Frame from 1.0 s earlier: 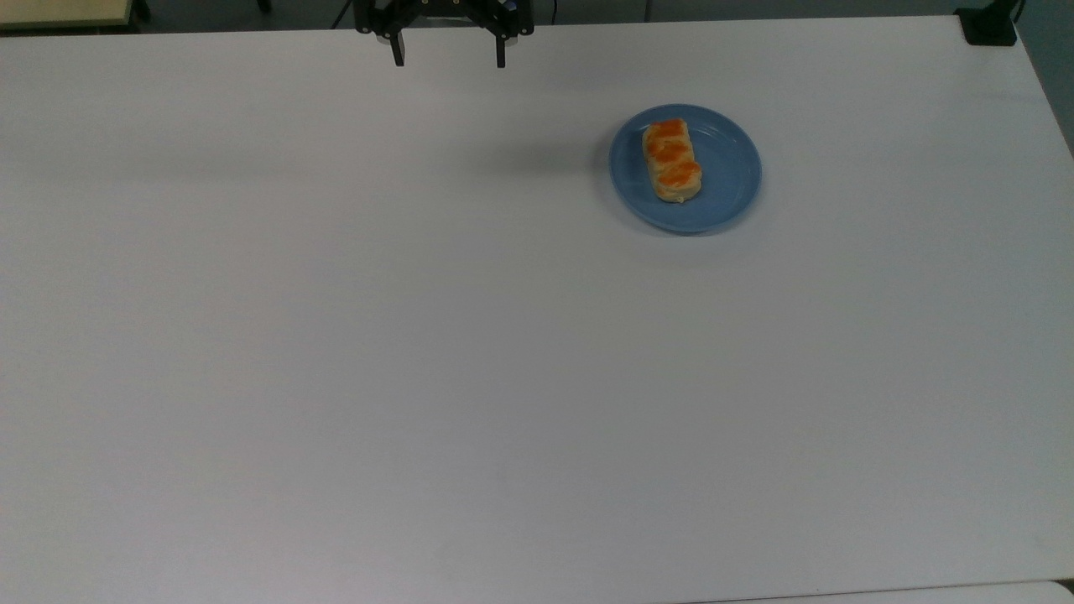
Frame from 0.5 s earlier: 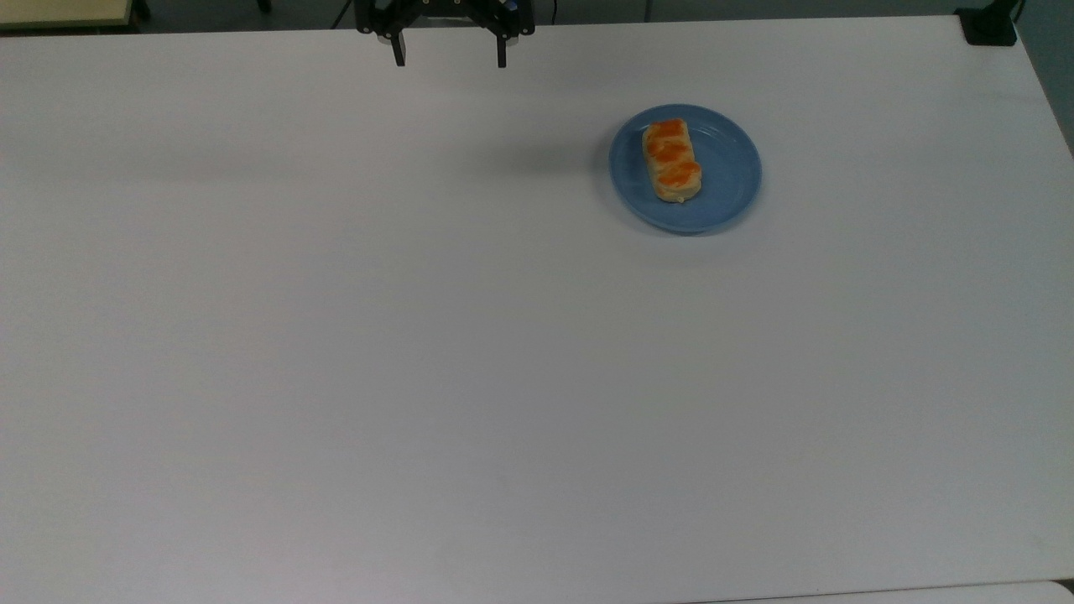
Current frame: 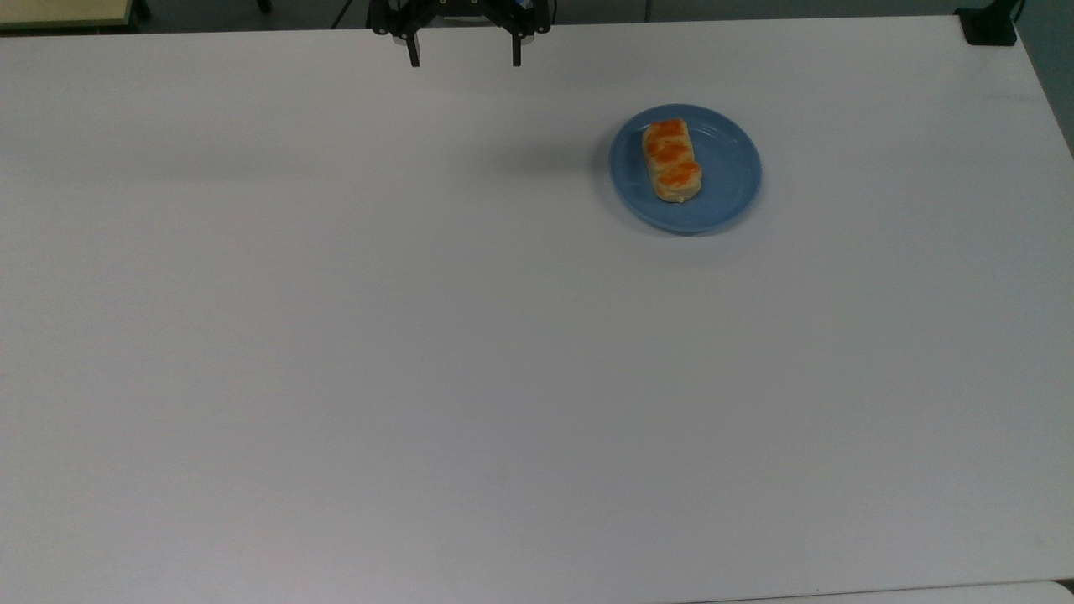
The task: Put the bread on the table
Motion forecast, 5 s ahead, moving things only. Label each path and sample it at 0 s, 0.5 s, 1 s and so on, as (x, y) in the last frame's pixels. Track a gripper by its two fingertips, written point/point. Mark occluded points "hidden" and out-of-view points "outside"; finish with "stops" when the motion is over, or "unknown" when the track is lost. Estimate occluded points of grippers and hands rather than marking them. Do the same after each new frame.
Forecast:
golden bread roll: (673, 161) (673, 161) (673, 161) (673, 161) (673, 161) (674, 158) (679, 158) (618, 151) (392, 187) (242, 225) (203, 245)
gripper: (419, 64)/(510, 64) (520, 71)/(605, 59) (617, 88)/(692, 75) (638, 142)/(707, 139) (654, 157)/(721, 157) (656, 154)/(717, 153) (664, 156)/(698, 155) (619, 139)/(649, 135) (360, 188)/(392, 182) (201, 231)/(232, 226) (189, 244)/(227, 237)

